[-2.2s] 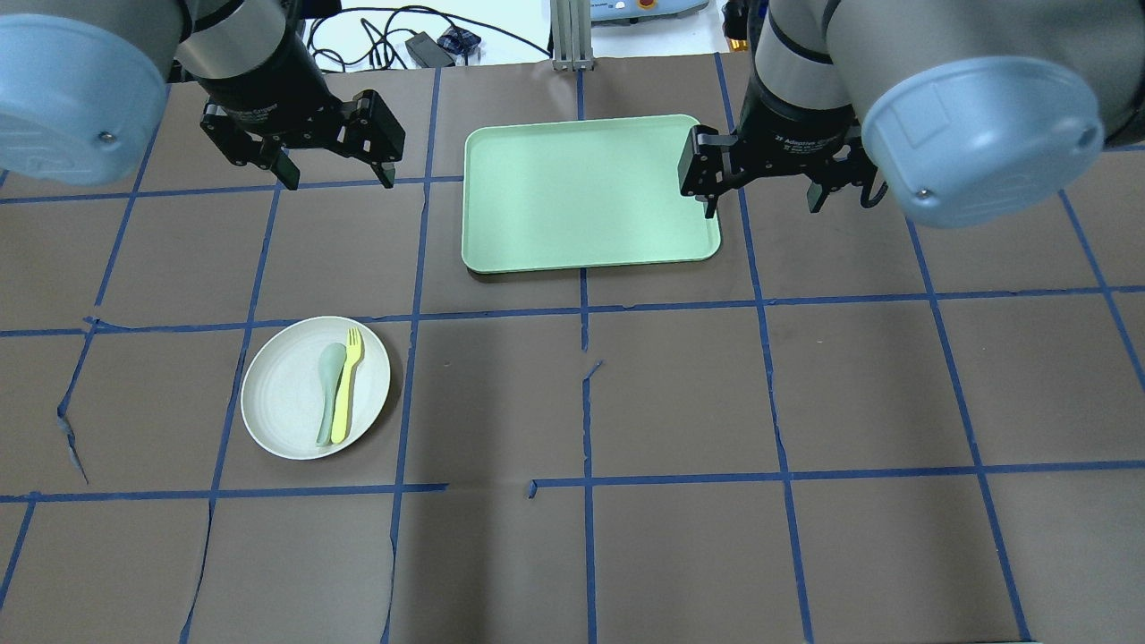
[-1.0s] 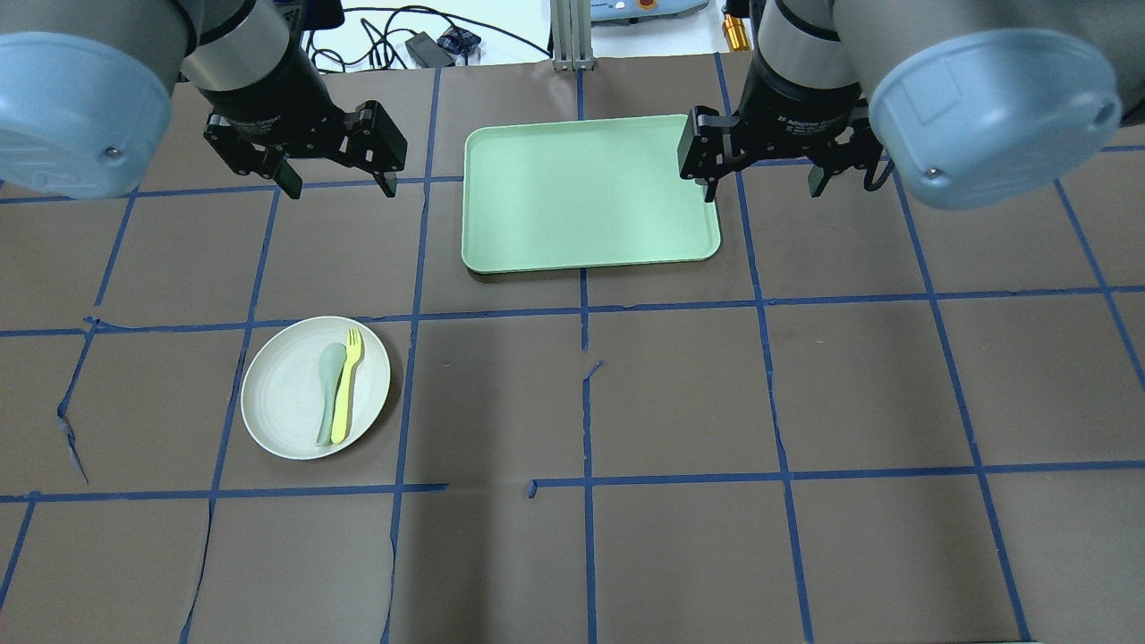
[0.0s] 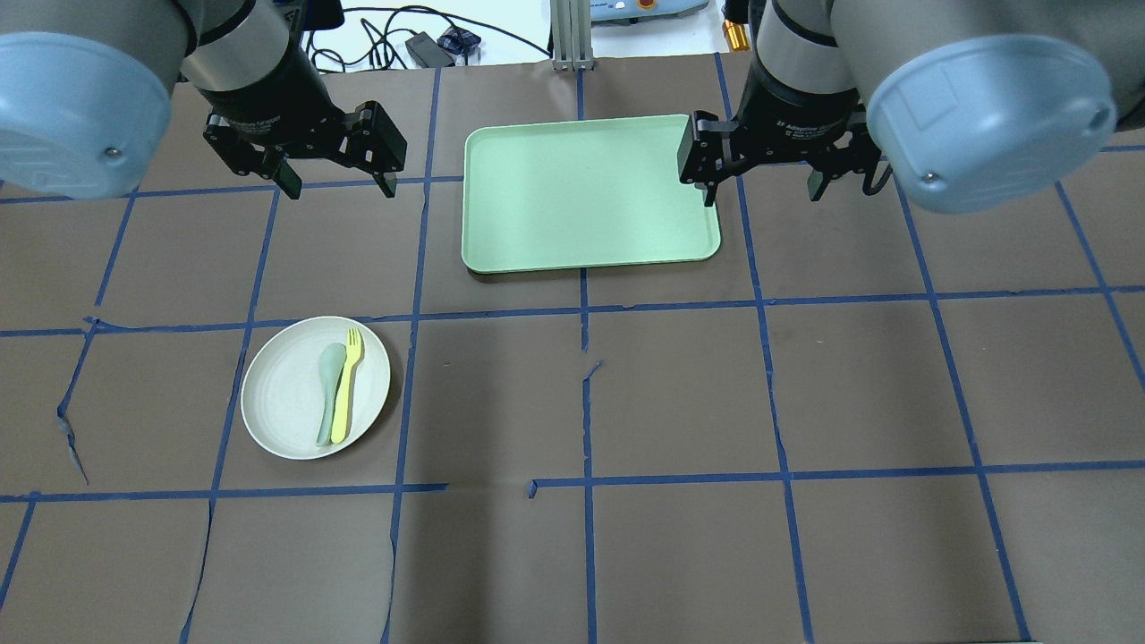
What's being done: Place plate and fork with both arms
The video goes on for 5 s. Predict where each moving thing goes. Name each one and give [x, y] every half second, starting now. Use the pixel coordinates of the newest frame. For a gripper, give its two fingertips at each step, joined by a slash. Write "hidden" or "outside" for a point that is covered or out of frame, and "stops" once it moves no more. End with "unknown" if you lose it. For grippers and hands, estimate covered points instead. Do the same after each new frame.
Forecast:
white round plate: [317, 388] [317, 388] [317, 388] [317, 388] [317, 388] [313, 388] [334, 362] [432, 271] [513, 212] [559, 187] [585, 173]
yellow fork: [347, 385] [347, 385] [347, 385] [347, 385] [347, 385] [342, 386] [363, 361] [459, 272] [535, 215] [578, 190] [603, 175]
pale green spoon: [329, 390] [329, 390] [329, 390] [329, 390] [329, 390] [324, 391] [345, 366] [440, 277] [517, 221] [560, 198] [585, 184]
robot's left gripper: [301, 192]/[389, 189] [301, 192]/[389, 189] [273, 220]/[356, 219] [205, 330]/[270, 333] [221, 384]/[275, 383] [240, 392]/[258, 391] [269, 360]/[274, 360] [370, 263]/[372, 263] [483, 190]/[485, 189] [518, 184]/[520, 183] [513, 182]/[529, 176]

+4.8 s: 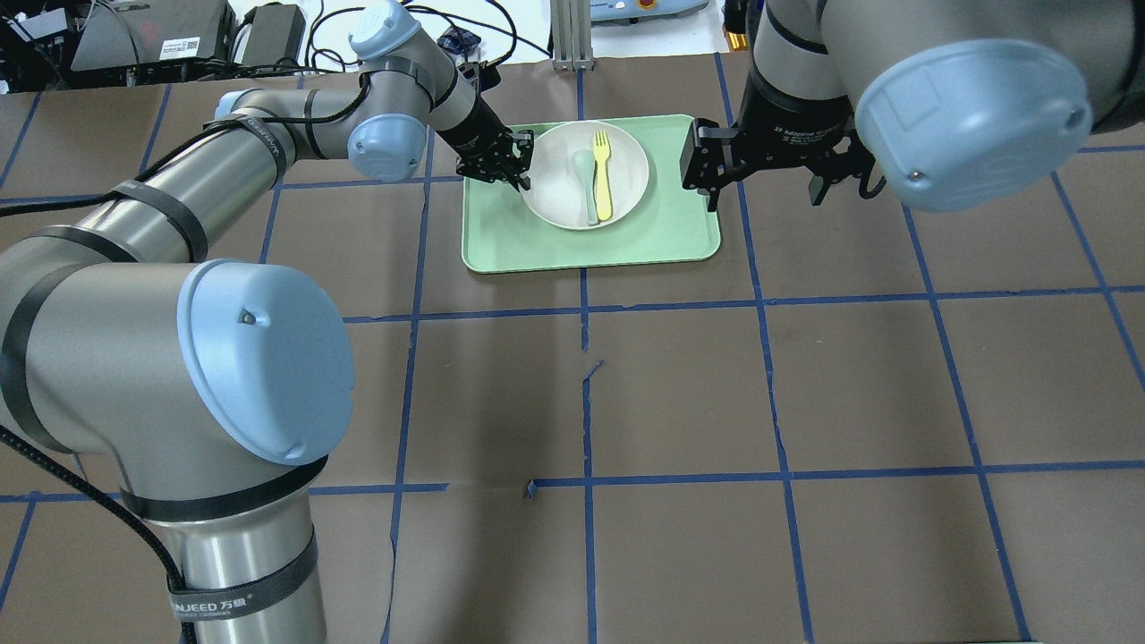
robot's left gripper: [520, 185]/[524, 183] [479, 165]/[521, 152] [380, 162]/[456, 150] [326, 217]/[413, 210] [325, 223]/[411, 215] stops
robot's right gripper: [715, 202]/[809, 198] [716, 201]/[810, 197] [715, 201]/[809, 197] [715, 202]/[809, 198] [685, 161]/[769, 157] [621, 135]/[688, 130] [597, 169]/[648, 165] [598, 177]/[632, 175] [595, 184]/[628, 183] stops

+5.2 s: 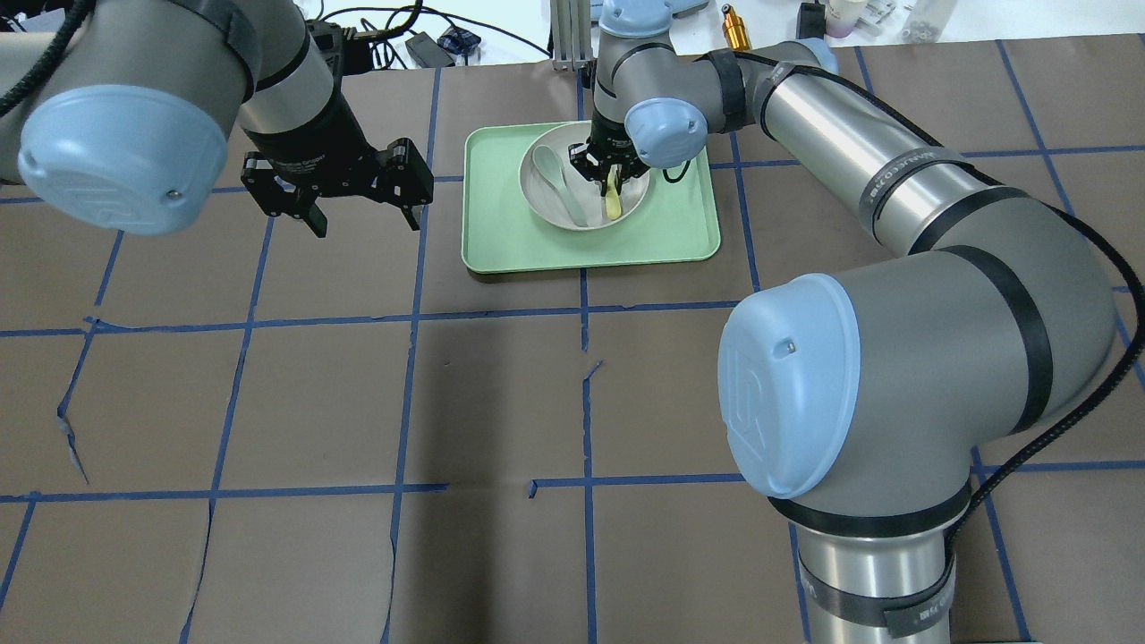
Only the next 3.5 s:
yellow fork: [612, 173] [613, 159] [645, 159] [678, 172] stops
robot's right gripper: [605, 188]/[619, 188] [607, 171]/[618, 170] [642, 170]/[654, 169] [673, 182]/[684, 182] [671, 186]/[684, 186] [677, 164]/[737, 161] [715, 190]/[799, 186] [727, 209]/[817, 206]

